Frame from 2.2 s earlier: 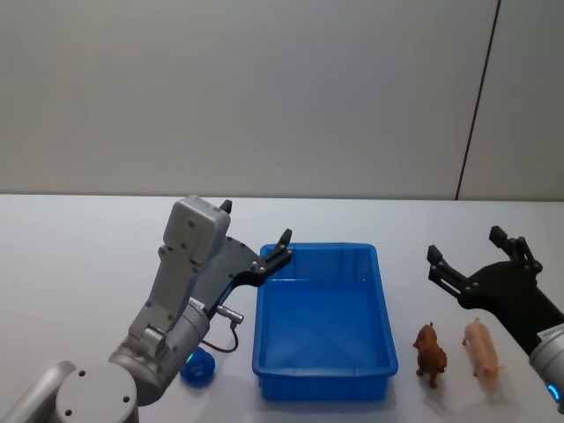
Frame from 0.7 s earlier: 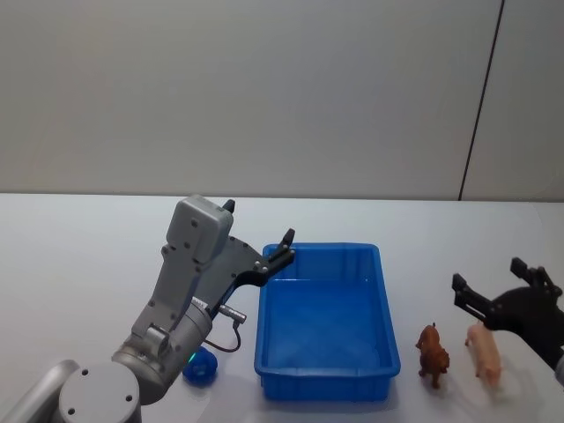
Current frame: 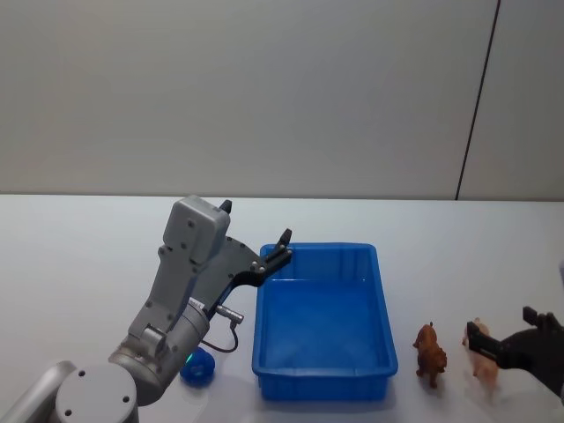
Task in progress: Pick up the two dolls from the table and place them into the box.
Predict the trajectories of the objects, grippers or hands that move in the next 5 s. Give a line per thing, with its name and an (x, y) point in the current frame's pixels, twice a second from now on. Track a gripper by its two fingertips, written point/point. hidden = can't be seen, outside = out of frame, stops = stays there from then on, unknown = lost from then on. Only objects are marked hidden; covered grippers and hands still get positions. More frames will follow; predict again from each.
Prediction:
pink toy pig: (482, 352) (482, 352) (483, 350) (484, 347) (462, 330) (425, 306) (388, 281) (365, 286) (350, 311) (335, 337) (332, 342)
robot's right gripper: (469, 331)/(521, 316) (464, 356)/(515, 339) (465, 367)/(509, 352) (473, 368)/(495, 362) (474, 342)/(492, 336) (450, 290)/(468, 283) (391, 280)/(407, 269) (339, 313)/(368, 290) (356, 314)/(399, 283) (401, 319)/(446, 291) (417, 343)/(462, 316)

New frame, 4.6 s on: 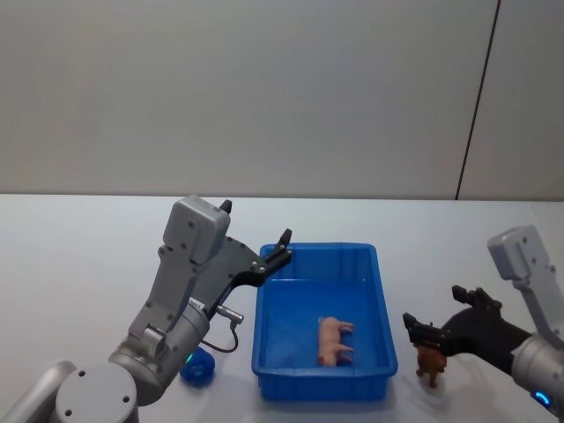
pink toy pig: (332, 342) (332, 342) (332, 342) (332, 342) (332, 342) (332, 342) (332, 342) (319, 338) (299, 331) stops
brown toy lion: (430, 354) (430, 354) (430, 353) (429, 350) (419, 342) (397, 330) (375, 318) (352, 324) (339, 345) stops
robot's left gripper: (228, 204)/(284, 232) (228, 204)/(284, 232) (228, 204)/(284, 232) (228, 204)/(284, 232) (228, 204)/(284, 232) (228, 204)/(284, 232) (228, 204)/(284, 232) (228, 204)/(284, 232) (228, 204)/(284, 232) (228, 204)/(284, 232) (204, 218)/(261, 245)
robot's right gripper: (407, 323)/(452, 296) (418, 349)/(462, 321) (412, 364)/(455, 336) (411, 363)/(439, 345) (418, 353)/(437, 341) (414, 304)/(434, 290) (373, 270)/(393, 255) (342, 297)/(373, 270) (358, 296)/(401, 262) (401, 286)/(446, 255) (417, 283)/(463, 253)

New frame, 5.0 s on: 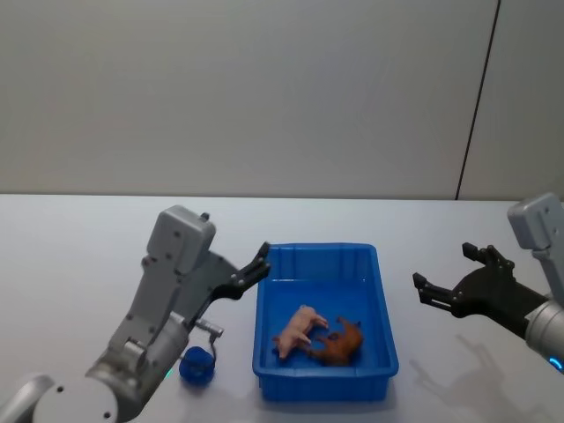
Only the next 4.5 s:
round blue toy: (197, 367) (197, 367) (197, 367) (197, 367) (198, 366) (202, 361) (210, 335) (240, 283) (273, 277) (279, 316)
robot's left gripper: (204, 218)/(261, 245) (171, 269)/(227, 294) (164, 313)/(215, 340) (172, 331)/(218, 360) (181, 345)/(220, 372) (192, 353)/(215, 370) (201, 326)/(220, 341) (235, 263)/(251, 276) (276, 235)/(304, 258) (269, 216)/(316, 251)

